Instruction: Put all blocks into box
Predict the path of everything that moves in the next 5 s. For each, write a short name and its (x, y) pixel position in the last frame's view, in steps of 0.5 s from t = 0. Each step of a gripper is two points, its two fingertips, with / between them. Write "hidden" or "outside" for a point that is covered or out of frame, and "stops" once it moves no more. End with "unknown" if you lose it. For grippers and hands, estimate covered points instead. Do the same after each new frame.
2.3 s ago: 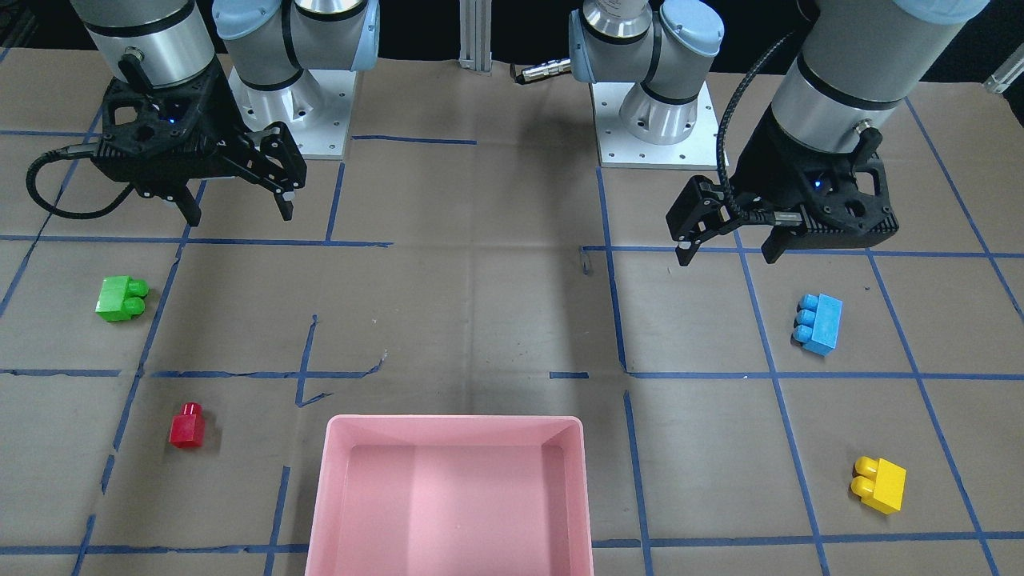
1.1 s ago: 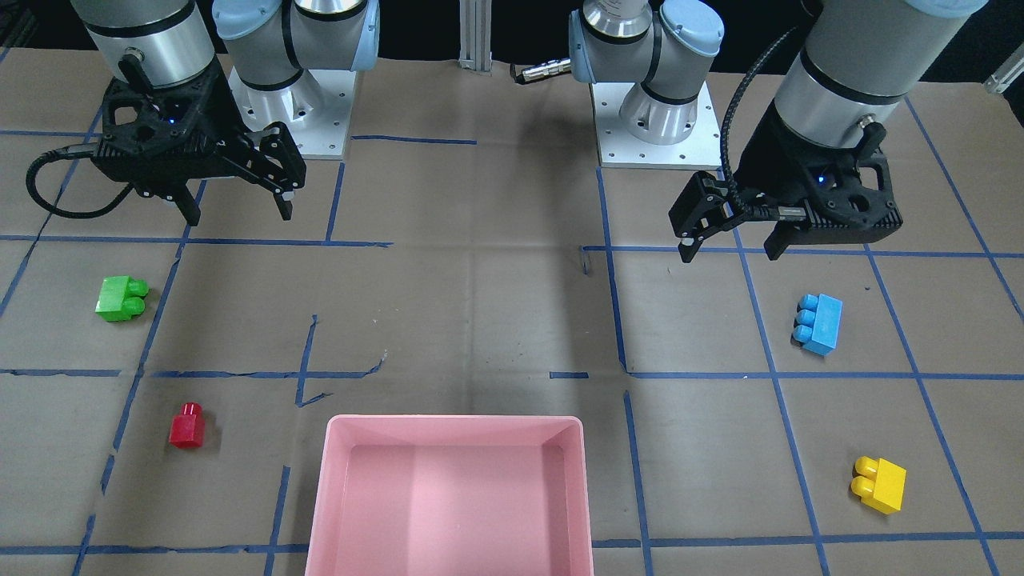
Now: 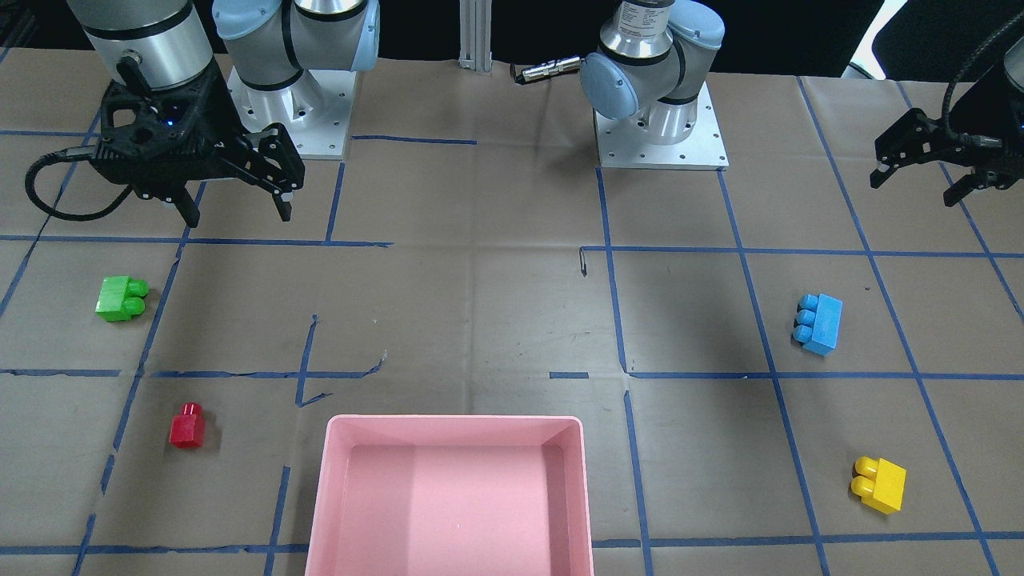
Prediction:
green block: (122, 298) (122, 298) (122, 298) (122, 298) (122, 298) (122, 298) (122, 298) (122, 298) (119, 298) (106, 299) (58, 298)
blue block: (818, 323) (818, 323) (818, 323) (818, 323) (818, 323) (818, 323) (818, 323) (818, 323) (818, 325) (831, 326) (890, 323)
robot's left gripper: (941, 203)/(873, 188) (933, 208)/(869, 176) (915, 242)/(854, 208) (874, 284)/(819, 255) (863, 318)/(810, 290) (852, 339)/(800, 313) (839, 341)/(789, 315) (832, 340)/(786, 315) (830, 336)/(788, 314) (829, 336)/(796, 319) (882, 333)/(844, 317)
robot's right gripper: (282, 215)/(198, 220) (168, 231)/(82, 238) (70, 233)/outside (92, 264)/(23, 271) (121, 299)/(59, 306) (140, 302)/(80, 308) (144, 298)/(85, 304) (147, 296)/(89, 301) (147, 294)/(95, 298) (135, 290)/(96, 292) (77, 276)/(32, 279)

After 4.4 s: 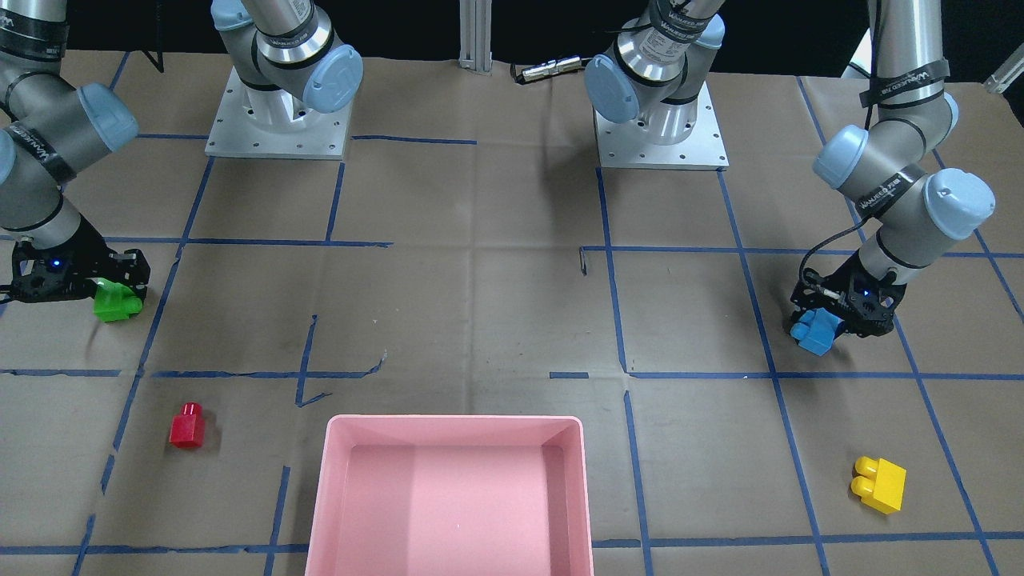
green block: (117, 299) (69, 299) (22, 298) (62, 337) (176, 410) (260, 450) (336, 481) (412, 512) stops
blue block: (818, 326) (876, 324) (935, 321) (921, 358) (848, 428) (744, 459) (632, 479) (520, 499) (524, 505) (508, 508) (490, 511)
robot's left gripper: (826, 335)/(794, 319) (863, 336)/(827, 320) (950, 319)/(906, 304) (965, 354)/(915, 344) (853, 448)/(798, 446) (671, 491)/(616, 496) (572, 506)/(521, 512) (550, 502)/(500, 508) (593, 493)/(518, 507) (771, 482)/(694, 498) (950, 463)/(869, 455)
robot's right gripper: (139, 291)/(98, 293) (96, 279)/(53, 282) (22, 276)/outside (46, 321)/outside (250, 415)/(186, 418) (403, 451)/(347, 450) (427, 473)/(352, 472) (343, 489)/(256, 492) (216, 481)/(126, 491) (216, 443)/(139, 452) (212, 424)/(144, 428)

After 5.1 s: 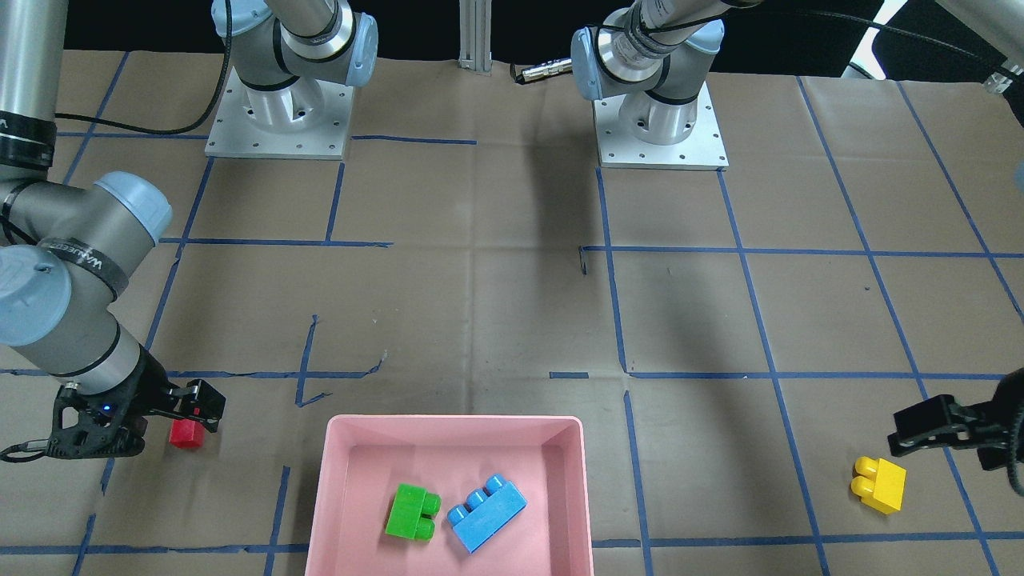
red block: (187, 426) (186, 426) (185, 427) (206, 434) (246, 445) (299, 462) (476, 533) (504, 530) (517, 555) (523, 566) (523, 566)
yellow block: (878, 483) (878, 483) (878, 483) (878, 483) (878, 483) (878, 483) (875, 485) (907, 494) (964, 498) (909, 514) (768, 532)
robot's left gripper: (975, 459)/(892, 446) (1022, 445)/(948, 405) (986, 471)/(917, 430) (943, 491)/(877, 455) (902, 497)/(843, 463) (892, 492)/(837, 460) (888, 490)/(845, 465) (917, 497)/(875, 476) (992, 496)/(941, 475) (951, 508)/(897, 495) (757, 515)/(706, 517)
robot's right gripper: (213, 424)/(146, 427) (224, 427)/(163, 429) (211, 427)/(176, 428) (184, 420)/(158, 423) (170, 411)/(139, 416) (318, 452)/(285, 459) (482, 517)/(450, 526) (515, 511)/(441, 532) (493, 508)/(412, 530) (364, 441)/(271, 465) (327, 282)/(234, 303)

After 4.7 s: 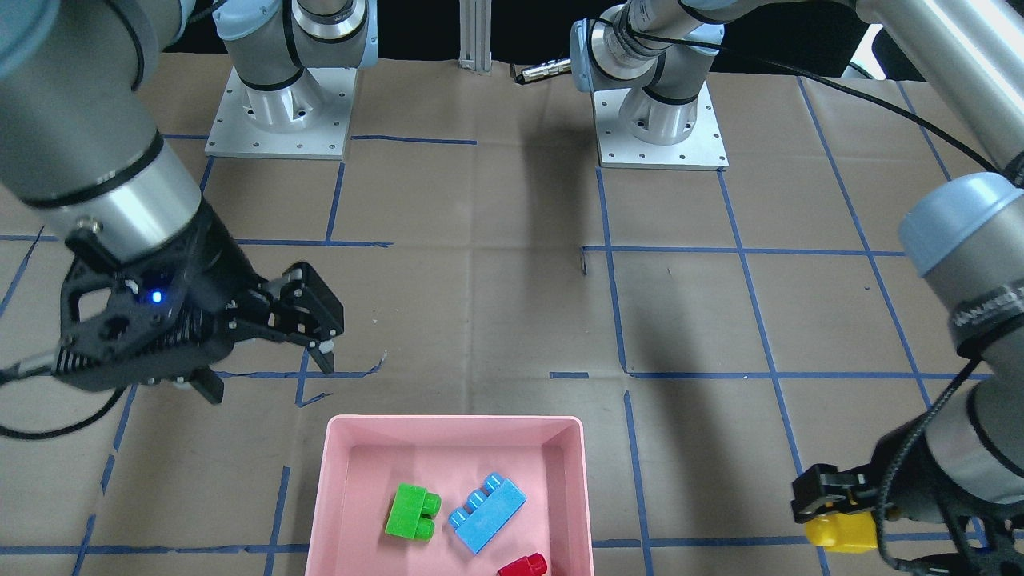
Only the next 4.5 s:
yellow block: (843, 526) (700, 537) (556, 548) (542, 540) (543, 529) (544, 520) stops
robot's left gripper: (867, 515)/(814, 510) (659, 512)/(609, 519) (564, 527)/(517, 536) (550, 523)/(493, 537) (598, 473)/(520, 489) (722, 348)/(643, 352) (752, 259)/(674, 258) (747, 236)/(668, 232) stops
robot's right gripper: (330, 369)/(231, 395) (328, 239)/(244, 255) (301, 211)/(218, 214) (293, 208)/(207, 209) (290, 205)/(205, 206) (293, 185)/(208, 184) stops

